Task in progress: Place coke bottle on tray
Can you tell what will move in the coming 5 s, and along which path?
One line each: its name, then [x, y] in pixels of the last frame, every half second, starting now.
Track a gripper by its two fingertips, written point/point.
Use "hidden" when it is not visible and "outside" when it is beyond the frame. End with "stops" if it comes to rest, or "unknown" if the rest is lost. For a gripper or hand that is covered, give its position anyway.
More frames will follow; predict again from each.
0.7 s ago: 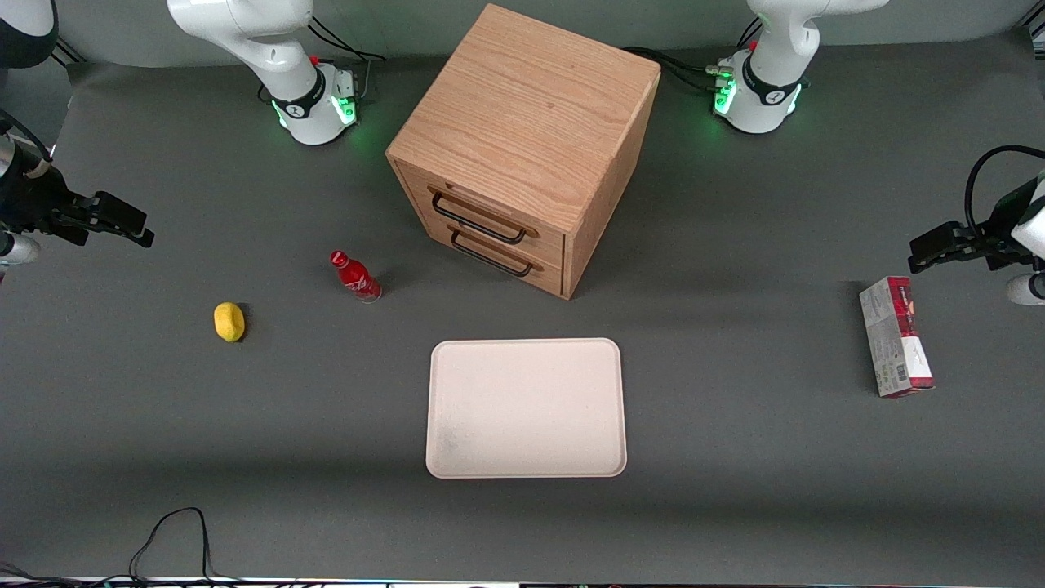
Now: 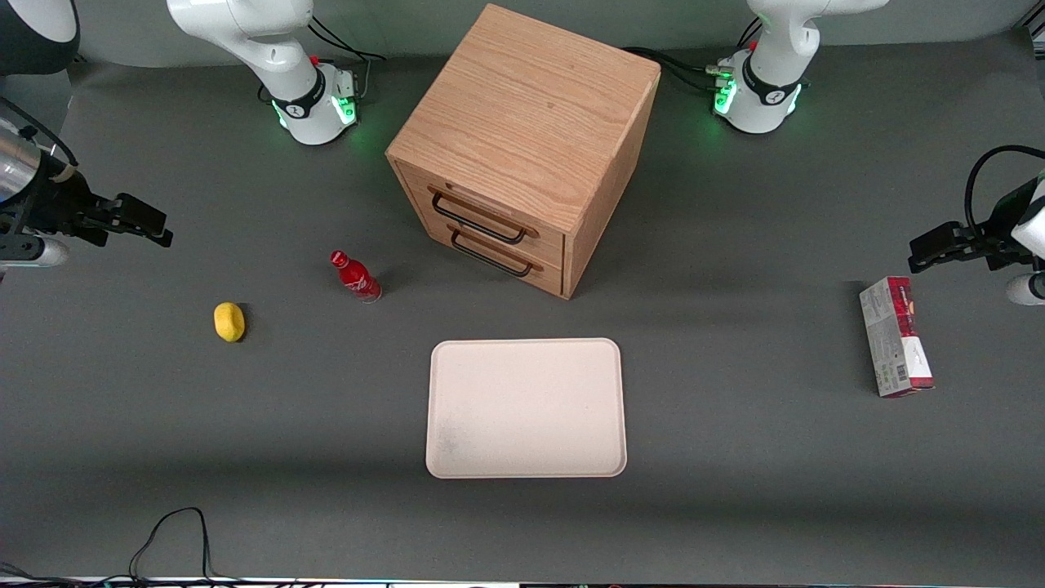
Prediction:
red coke bottle: [356, 276] [356, 276] [356, 276] [356, 276] [356, 276] [356, 276] [356, 277] [343, 279] [311, 283] [305, 306] [341, 356]
gripper: [110, 241]/[170, 242] [208, 255]/[263, 253] [281, 278]/[331, 277] [307, 261]/[354, 260] [311, 261]/[356, 260] [320, 264]/[358, 263] [334, 265]/[349, 266] [326, 262]/[342, 263] [279, 266]/[298, 268] [260, 282]/[279, 285] [337, 361]/[355, 369]

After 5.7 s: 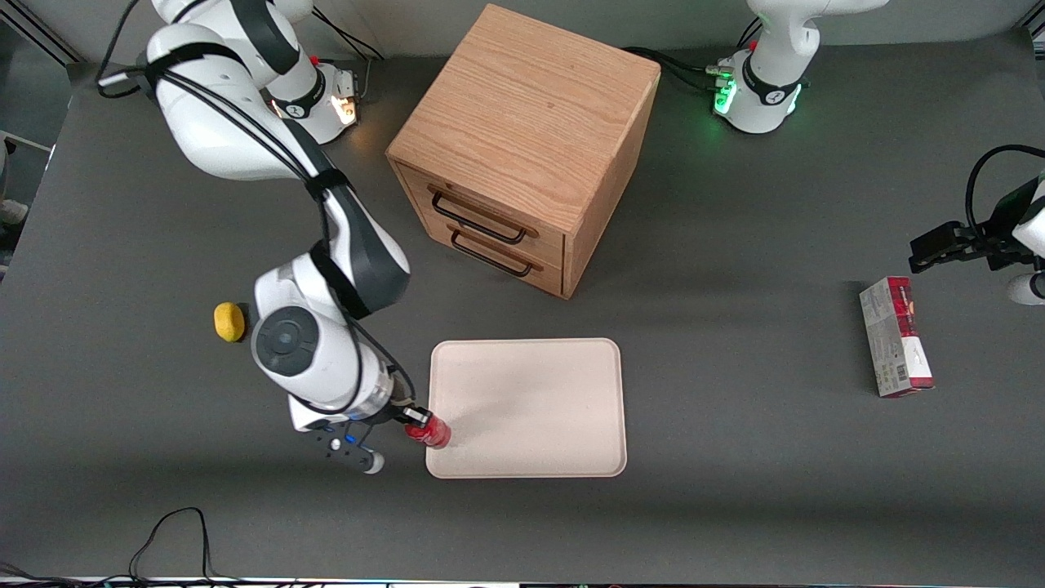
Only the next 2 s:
red coke bottle: [428, 430] [444, 436] stops
gripper: [406, 414]/[421, 422] [421, 420]/[438, 427] [399, 417]/[444, 436] [321, 369]/[373, 386] [150, 251]/[206, 263]

